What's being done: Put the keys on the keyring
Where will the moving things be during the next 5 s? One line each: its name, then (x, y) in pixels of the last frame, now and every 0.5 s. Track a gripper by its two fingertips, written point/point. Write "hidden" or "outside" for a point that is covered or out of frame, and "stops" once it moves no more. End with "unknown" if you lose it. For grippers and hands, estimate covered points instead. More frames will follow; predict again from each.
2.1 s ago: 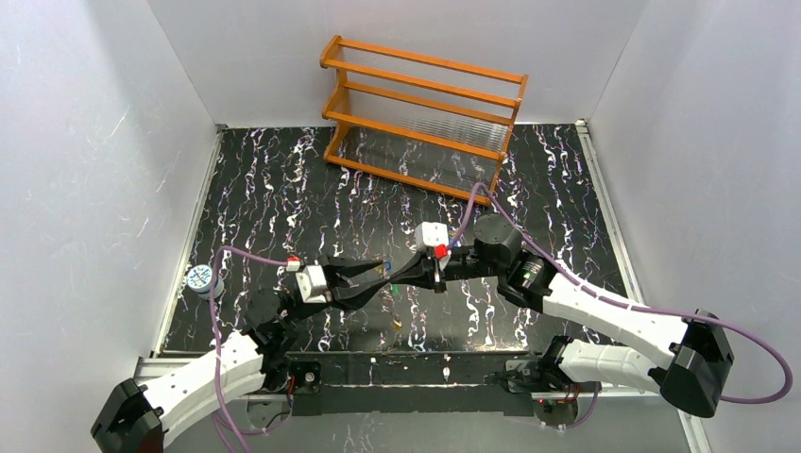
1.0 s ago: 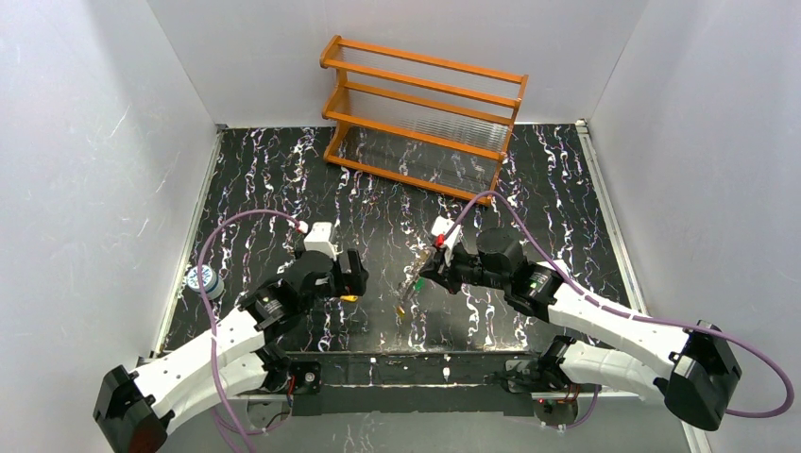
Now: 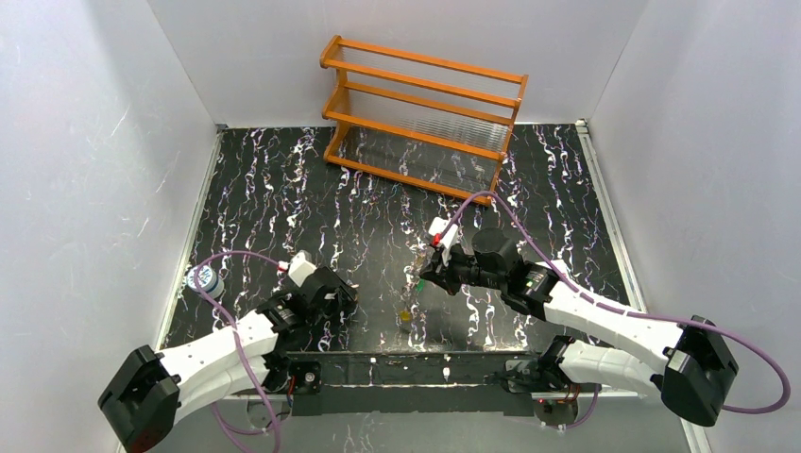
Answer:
yellow-tagged silver key: (348, 295) (345, 295) (343, 294) (346, 289) (349, 283) (346, 278) stops
robot's left gripper: (342, 299)/(353, 290) (332, 290)/(342, 282) (326, 284)/(339, 274) (333, 290)/(340, 282) (339, 283)/(341, 281) (334, 283)/(336, 282) (322, 287)/(336, 282) (333, 290)/(345, 280) (333, 288)/(337, 282) (331, 287)/(334, 282) (327, 286)/(328, 285)

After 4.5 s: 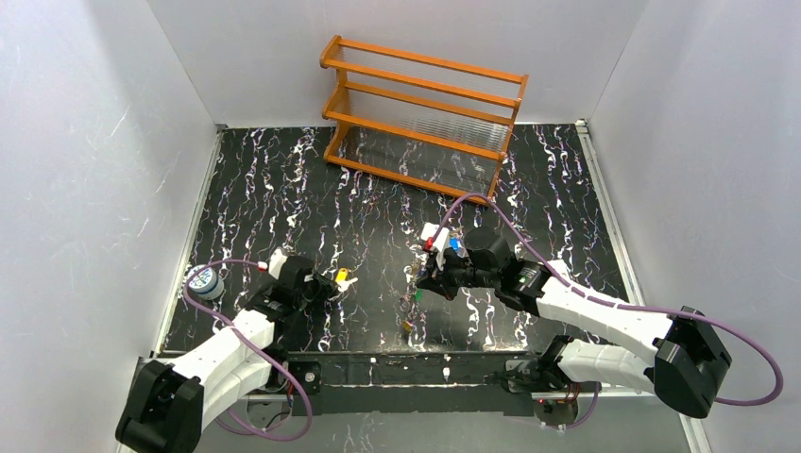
yellow-tagged silver key: (344, 278) (341, 274) (345, 261) (368, 257) (390, 279) (395, 282) (400, 284) (402, 283) (403, 287) stops
robot's left gripper: (331, 287)/(334, 282) (327, 286)/(328, 285) (338, 255)/(339, 255) (359, 246)/(360, 247) (390, 272)/(391, 274) (401, 283)/(402, 284) (395, 279)/(396, 280) (404, 285)/(405, 287) (403, 285)/(404, 287) (396, 290)/(398, 291) (403, 285)/(404, 287)

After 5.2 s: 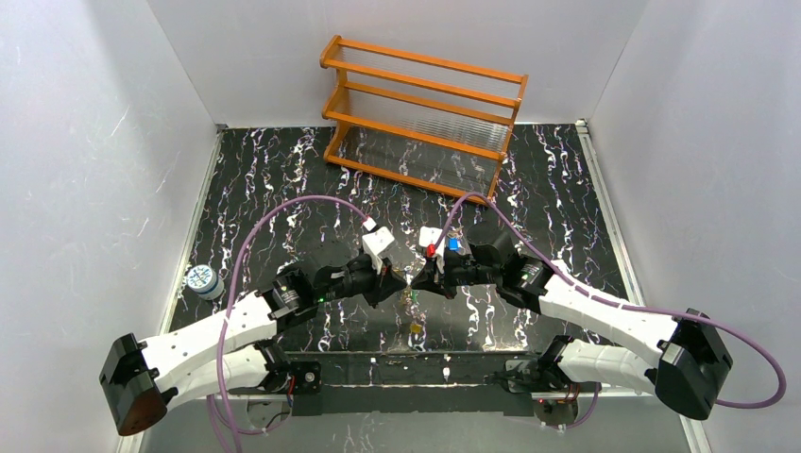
amber-tagged key: (416, 328) (419, 327) (413, 326) (407, 326) (402, 327) (406, 336) (418, 334) (428, 331) (405, 324) (387, 318) (394, 323)
robot's left gripper: (406, 283)/(407, 284) (403, 280)/(404, 281) (398, 281)/(399, 282) (394, 284)/(396, 286) (383, 270)/(397, 285) (391, 279)/(396, 293) (402, 283)/(406, 296) (407, 285)/(409, 296) (408, 289)/(408, 291) (407, 275)/(408, 277) (402, 281)/(403, 283)

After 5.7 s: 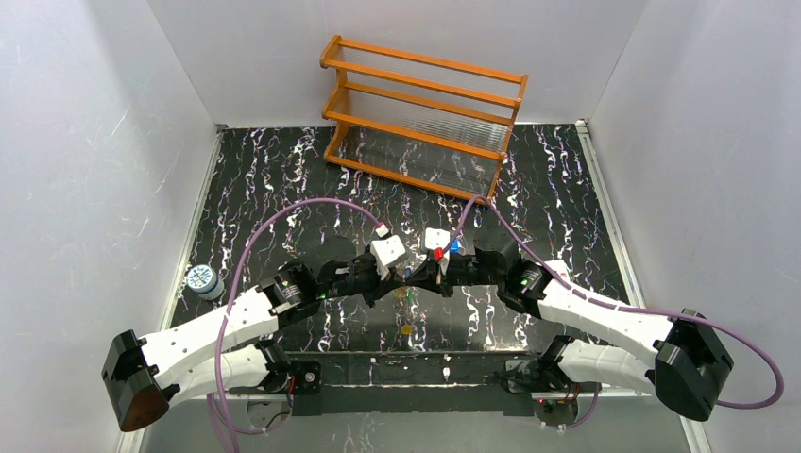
yellow-tagged silver key: (400, 292) (401, 292) (402, 292) (402, 292) (406, 290) (411, 286) (413, 290) (413, 299) stops
robot's left gripper: (404, 282)/(405, 283) (403, 281)/(404, 283) (405, 281)/(405, 282) (405, 281)/(406, 283) (398, 268)/(408, 288) (395, 266)/(404, 285) (393, 259)/(397, 273) (404, 283)/(405, 296) (409, 286)/(410, 294) (412, 295)/(412, 297) (409, 296)/(409, 298)
robot's right gripper: (403, 281)/(403, 281) (402, 281)/(402, 281) (402, 286)/(402, 278) (404, 282)/(404, 282) (407, 280)/(407, 280) (414, 277)/(414, 277) (418, 281)/(418, 281) (418, 291)/(418, 291) stops

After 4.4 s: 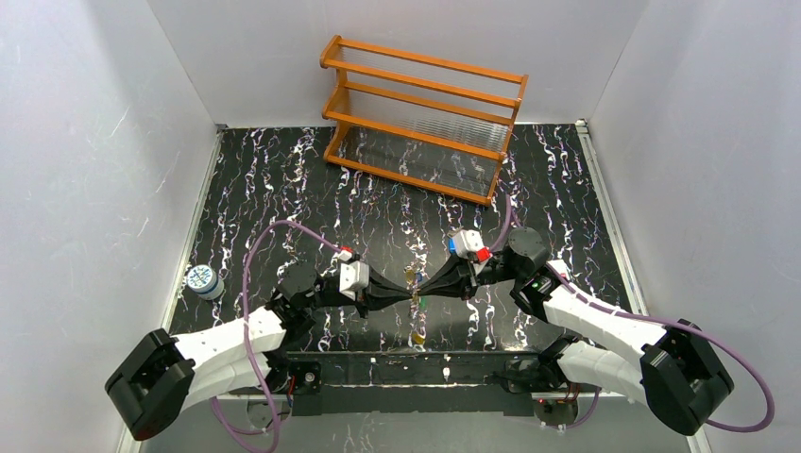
robot's left gripper: (413, 293)/(413, 296) (410, 296)/(410, 299) (400, 271)/(404, 288) (411, 273)/(414, 288) (412, 276)/(415, 294) (405, 262)/(410, 278) (414, 270)/(417, 282) (408, 264)/(412, 281) (413, 274)/(416, 286) (416, 282)/(417, 284) (411, 280)/(411, 282)
robot's right gripper: (417, 290)/(417, 290) (416, 289)/(416, 289) (417, 285)/(417, 285) (417, 285)/(417, 285) (417, 284)/(417, 284) (417, 283)/(417, 283) (417, 284)/(417, 284) (417, 283)/(417, 283) (417, 283)/(417, 283) (417, 283)/(417, 283) (418, 282)/(417, 261)

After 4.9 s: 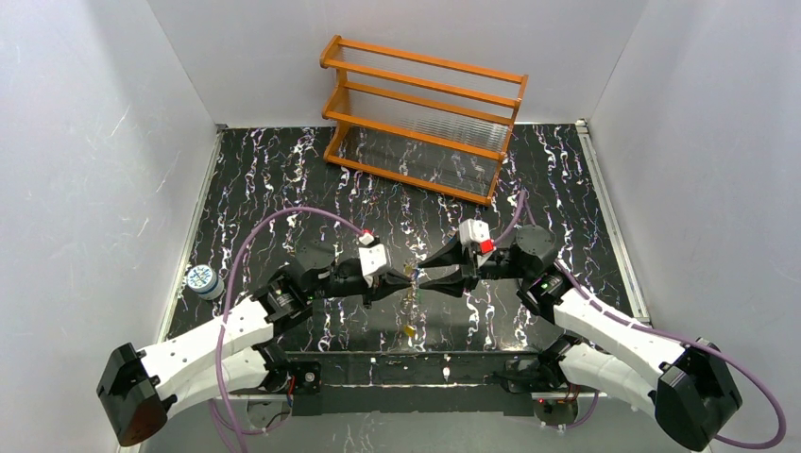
large metal keyring: (412, 295) (400, 291) (397, 288) (399, 289) (404, 291) (411, 294) (417, 297) stops
yellow-tagged silver key: (412, 290) (401, 287) (397, 285) (399, 283) (404, 285) (409, 289) (415, 294) (416, 297) (415, 294) stops
amber-tagged key: (409, 330) (392, 326) (390, 322) (396, 322) (405, 326) (418, 331) (427, 332) (431, 330) (424, 330) stops
robot's left gripper: (412, 282)/(412, 284) (401, 275)/(401, 277) (401, 275)/(401, 277) (399, 275)/(400, 277) (400, 266)/(405, 279) (404, 272)/(407, 281) (406, 274)/(408, 286) (415, 287)/(415, 290) (411, 290)/(412, 293) (406, 279)/(408, 289) (412, 272)/(415, 283)
robot's right gripper: (418, 284)/(418, 265) (408, 275)/(408, 259) (400, 277)/(401, 265) (400, 274)/(400, 274) (409, 273)/(409, 273) (418, 275)/(418, 275) stops

